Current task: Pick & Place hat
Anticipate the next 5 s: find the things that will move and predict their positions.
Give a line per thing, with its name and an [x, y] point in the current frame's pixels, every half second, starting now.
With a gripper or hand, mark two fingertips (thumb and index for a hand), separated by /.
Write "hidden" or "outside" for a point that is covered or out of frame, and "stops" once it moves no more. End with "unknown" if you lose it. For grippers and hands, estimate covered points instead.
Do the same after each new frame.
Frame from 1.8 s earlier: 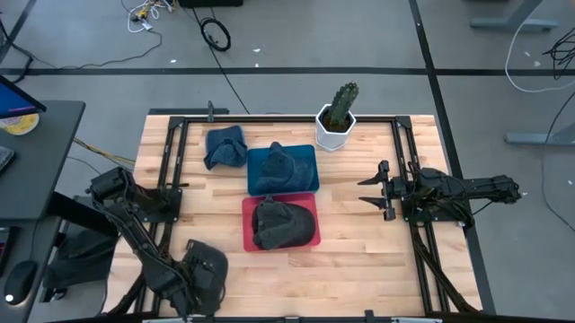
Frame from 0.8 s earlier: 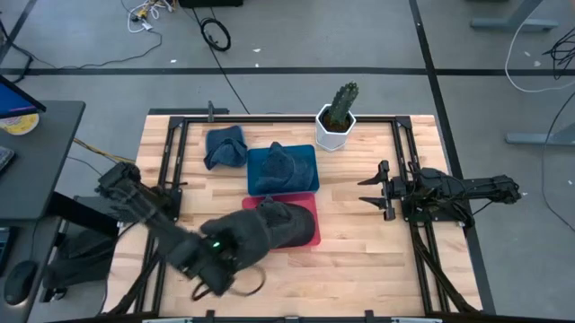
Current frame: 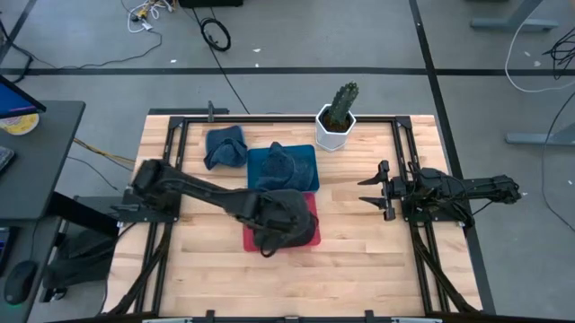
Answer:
black baseball cap: [284, 216] [294, 231] stops
red plastic bin: [280, 223] [290, 230] stops
robot's left gripper: [283, 210]/[283, 211] [297, 227]/[297, 227] [297, 224]/[292, 228] [278, 210]/[271, 222] [239, 187]/[236, 199] [230, 176]/[227, 186] [228, 162]/[227, 172] [231, 160]/[230, 170] [232, 160]/[232, 170] [217, 150]/[218, 159] [222, 161]/[222, 161]

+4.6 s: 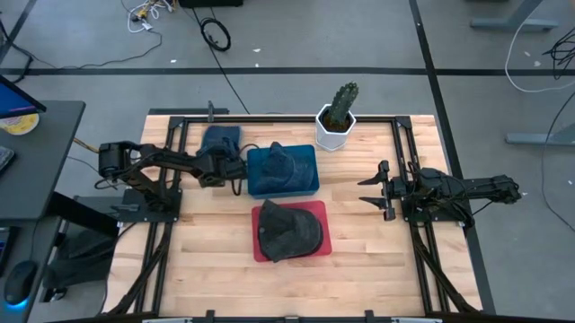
blue baseball cap: [219, 147] [217, 148] [234, 148] [261, 154] [277, 162] [294, 170] [284, 181] [283, 186] [288, 165] [284, 168] [282, 170]
robot's left gripper: [218, 151]/[219, 159] [223, 159]/[223, 159] [231, 148]/[231, 148] [245, 145]/[245, 145] [271, 152]/[271, 152] [284, 161]/[284, 161] [270, 176]/[271, 176] [269, 180]/[270, 181] [267, 152]/[268, 153] [267, 154]/[268, 154] [267, 158]/[268, 158]

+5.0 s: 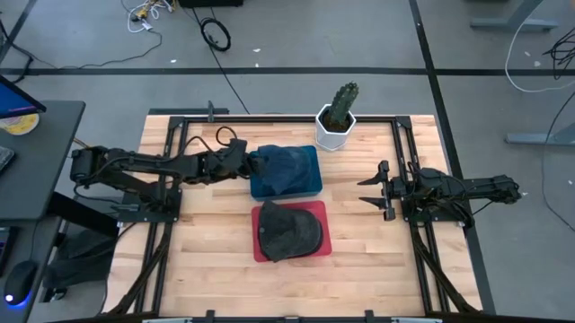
robot's left gripper: [267, 158]/[268, 158] [266, 158]/[269, 159] [246, 159]/[254, 161] [259, 154]/[262, 158] [273, 152]/[273, 152] [277, 170]/[277, 170] [278, 167]/[278, 167] [276, 157]/[276, 158] [272, 167]/[273, 168] [257, 180]/[257, 181] [230, 190]/[231, 191]

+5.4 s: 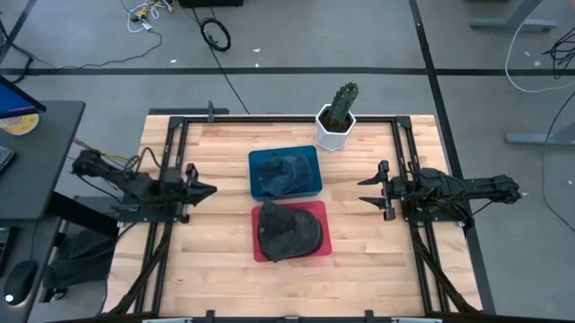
robot's left gripper: [217, 188]/[217, 189] [207, 190]/[206, 191] [204, 223]/[203, 224] [203, 230]/[203, 231] stops

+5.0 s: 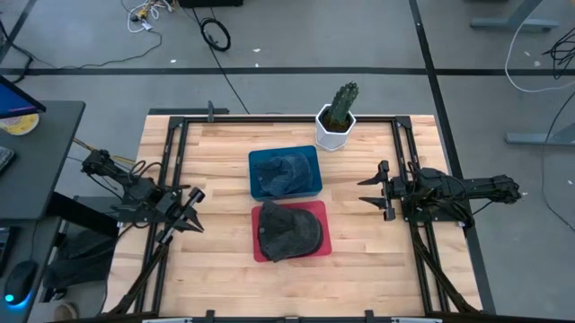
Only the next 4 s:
human hand: outside outside outside outside [0, 319]/[2, 302] [0, 304]/[6, 286] [0, 289]/[11, 270] stops

